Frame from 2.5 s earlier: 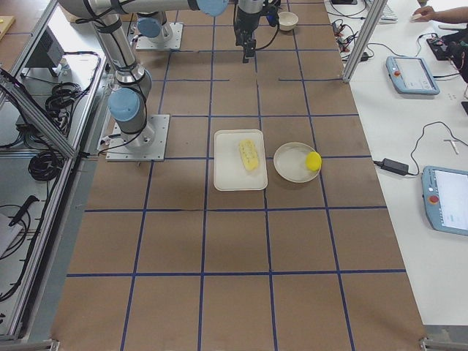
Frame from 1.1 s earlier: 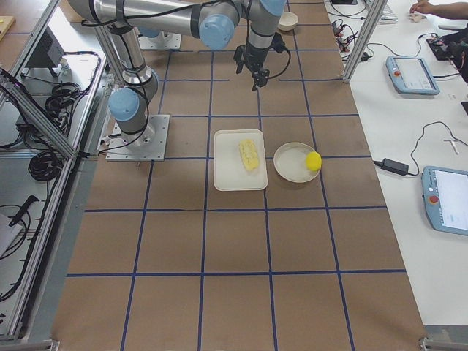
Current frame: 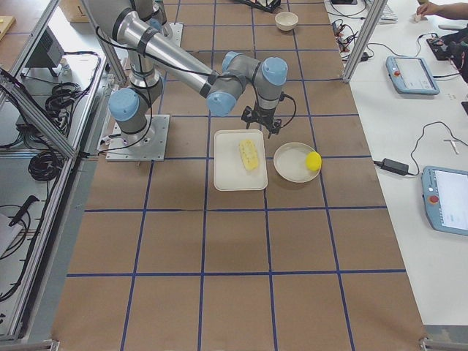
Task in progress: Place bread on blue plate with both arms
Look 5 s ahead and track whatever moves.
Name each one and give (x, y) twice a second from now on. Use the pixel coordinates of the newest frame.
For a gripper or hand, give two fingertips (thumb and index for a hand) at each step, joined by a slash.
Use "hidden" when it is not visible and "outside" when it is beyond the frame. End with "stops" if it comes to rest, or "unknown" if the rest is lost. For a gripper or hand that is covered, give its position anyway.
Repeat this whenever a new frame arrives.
robot's right gripper: (248, 128)/(268, 137) (255, 140)/(275, 145) (251, 140)/(272, 143) (251, 118)/(271, 125) (255, 87)/(272, 97) (248, 50)/(261, 65) (241, 59)/(256, 73) (236, 117)/(257, 125) (245, 142)/(266, 144) (247, 147)/(267, 149) (244, 148)/(264, 149)

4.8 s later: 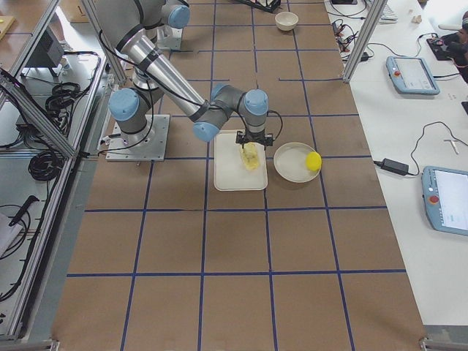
yellow bread loaf: (249, 154) (249, 154) (249, 154) (252, 154) (254, 150) (257, 133) (256, 113) (255, 92) (255, 72) (257, 65) (260, 58)
robot's left gripper: outside outside outside outside outside outside outside (265, 33)/(265, 34) (262, 52)/(262, 53) (260, 52)/(261, 54) (257, 20)/(259, 27)
robot's right gripper: (244, 147)/(264, 149) (243, 148)/(263, 150) (245, 150)/(261, 152) (251, 153)/(255, 154) (254, 143)/(258, 144) (261, 118)/(264, 120) (264, 83)/(266, 86) (261, 72)/(263, 74) (257, 68)/(259, 71) (259, 61)/(260, 64) (263, 54)/(264, 57)

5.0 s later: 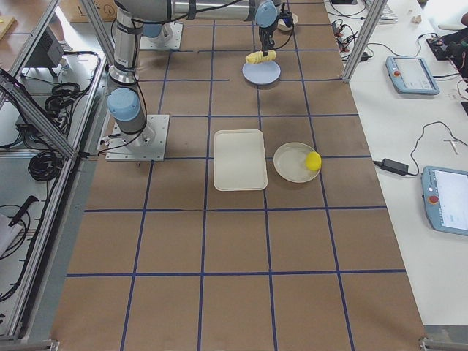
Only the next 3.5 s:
yellow bread loaf: (260, 57) (261, 62) (262, 67) (263, 72) stops
human hand: outside outside outside (423, 7)/(419, 4) outside outside outside (420, 18)/(415, 15)
robot's left gripper: (257, 16)/(258, 24) outside/(249, 1) outside stops
robot's right gripper: (263, 54)/(265, 56) (264, 55)/(266, 57) (261, 59)/(262, 62) (258, 61)/(262, 67) (260, 55)/(268, 65) (255, 63)/(263, 74) (245, 56)/(249, 71) (240, 51)/(244, 67)

